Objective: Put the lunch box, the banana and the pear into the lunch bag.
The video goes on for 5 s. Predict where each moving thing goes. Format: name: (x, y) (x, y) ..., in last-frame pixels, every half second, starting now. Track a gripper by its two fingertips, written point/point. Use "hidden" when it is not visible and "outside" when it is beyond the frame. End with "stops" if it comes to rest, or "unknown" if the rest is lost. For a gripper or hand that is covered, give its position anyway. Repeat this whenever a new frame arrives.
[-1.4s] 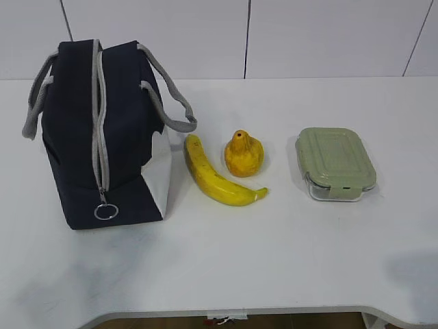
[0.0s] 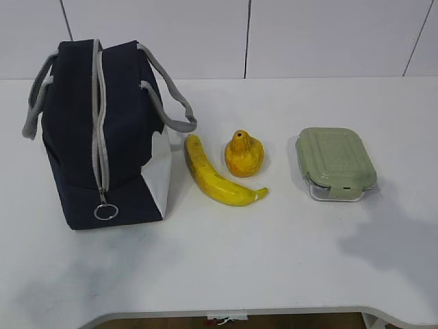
robot's right gripper: outside (432, 177)/outside (392, 131)/(418, 137) (399, 136)/(413, 151) (395, 153)/(408, 166) (384, 134)/(402, 155) (366, 141)/(382, 158) (359, 142)/(374, 159) (355, 145)/(369, 163) (339, 153)/(353, 171) (339, 154)/(353, 171)

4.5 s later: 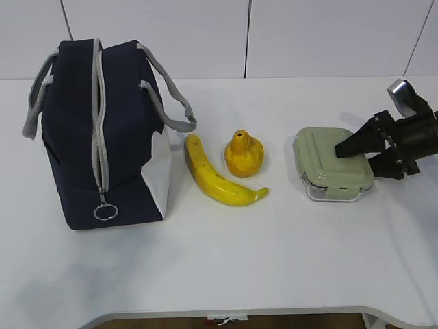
green-lidded lunch box: (333, 164) (333, 164) (328, 163) (328, 161) (333, 147) (334, 106) (302, 70) (253, 40) (212, 14) (168, 7) (145, 24)
robot's left gripper: outside outside outside outside outside outside outside outside/(3, 84) (36, 69)/(59, 58) (62, 86)/(66, 84) (67, 60)/(68, 60)
robot's right gripper: (339, 153)/(353, 171) (339, 154)/(353, 171) (340, 153)/(349, 165) (339, 152)/(349, 165) (345, 138)/(356, 151) (355, 93)/(365, 109) (318, 59)/(329, 76) (268, 23)/(280, 41) outside/(245, 14) outside/(206, 10) outside/(184, 14)

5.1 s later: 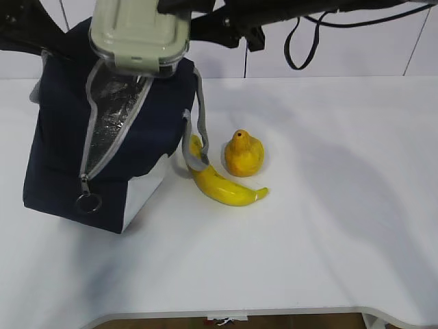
navy lunch bag: (107, 128) (121, 117) (128, 114) (126, 124) (125, 130) stops
green-lidded lunch box: (140, 29) (147, 66) (151, 95) (151, 114) (151, 127) (153, 130) (154, 133) (153, 136) (151, 139) (150, 141) (149, 143)
robot's left gripper: (73, 55)/(74, 54) (98, 25)/(99, 24) (118, 31)/(119, 30) (115, 71)/(115, 71) (117, 82)/(118, 82) (117, 85)/(117, 85) (118, 88)/(118, 88) (117, 90)/(118, 89) (117, 90)/(118, 90) (117, 91)/(118, 91) (113, 93)/(114, 93)
robot's right gripper: (165, 9)/(182, 31) (174, 78)/(191, 91) (156, 88)/(174, 101) (149, 112)/(167, 123) (151, 120)/(168, 130) (152, 123)/(169, 132) (155, 127)/(173, 134) (153, 128)/(176, 136) (152, 119)/(177, 125) (175, 94)/(201, 94) (203, 94)/(232, 92)

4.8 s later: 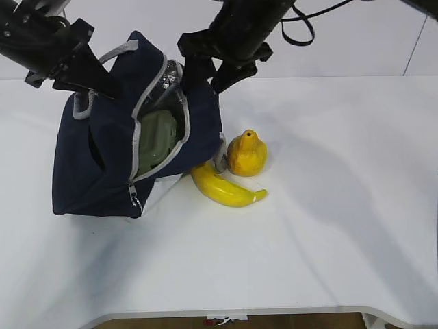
yellow banana: (217, 182) (217, 182) (217, 182) (217, 182) (217, 182) (219, 184) (225, 190) (229, 180) (233, 155) (246, 109) (272, 52)
yellow pear: (247, 154) (247, 154) (247, 154) (247, 154) (247, 154) (247, 154) hidden hidden (286, 155) (303, 160) (303, 160)
robot's left gripper: (116, 93)/(116, 93) (112, 94)/(113, 94) (109, 99)/(109, 99) (105, 104)/(105, 104) (104, 105)/(105, 104) (104, 105)/(105, 105) (104, 105)/(105, 105) (104, 105)/(105, 105) (104, 105)/(105, 105) (101, 104)/(101, 103) (101, 104)/(101, 103)
robot's right gripper: (184, 89)/(211, 88) (219, 112)/(246, 107) (226, 145)/(248, 134) (208, 171)/(229, 156) (211, 191)/(231, 174) (215, 199)/(231, 185) (223, 207)/(234, 198) (220, 198)/(233, 191) (218, 169)/(234, 163) (233, 127)/(249, 120) (262, 50)/(280, 42)

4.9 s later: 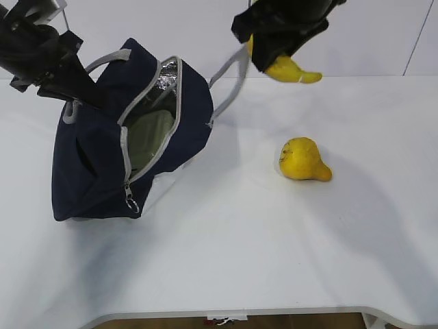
navy lunch bag: (125, 132) (127, 131) (131, 127) stops
green-lidded lunch box: (144, 143) (147, 143) (151, 144) stops
yellow banana: (275, 57) (251, 33) (174, 95) (165, 106) (155, 118) (153, 115) (155, 111) stops
robot's left gripper: (101, 104)/(101, 103) (104, 101)/(104, 101) (118, 85)/(119, 85) (120, 83)/(121, 83) (120, 83)/(121, 82) (120, 83)/(121, 82) (117, 82)/(118, 82) stops
robot's right gripper: (257, 69)/(275, 61) (233, 33)/(253, 30) (159, 93)/(177, 94) (147, 110)/(164, 111) (143, 113)/(159, 115) (137, 115)/(163, 118) (152, 103)/(181, 99) (192, 53)/(225, 47) (261, 85)/(296, 78) (303, 110)/(338, 105) (295, 145)/(328, 141)

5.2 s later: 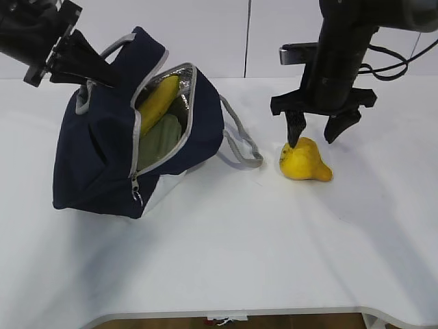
yellow pear: (303, 160) (303, 160) (303, 160) (303, 160) (303, 160) (294, 149) (281, 133) (218, 99) (171, 92) (154, 108) (157, 128)
robot's right gripper: (292, 142)/(324, 139) (283, 136)/(316, 134) (288, 131)/(320, 129) (277, 130)/(314, 131) (280, 149)/(318, 149) (284, 153)/(314, 153) (276, 130)/(305, 132) (210, 74)/(237, 89) (167, 70)/(193, 85) (140, 82)/(171, 100) (166, 69)/(196, 84)

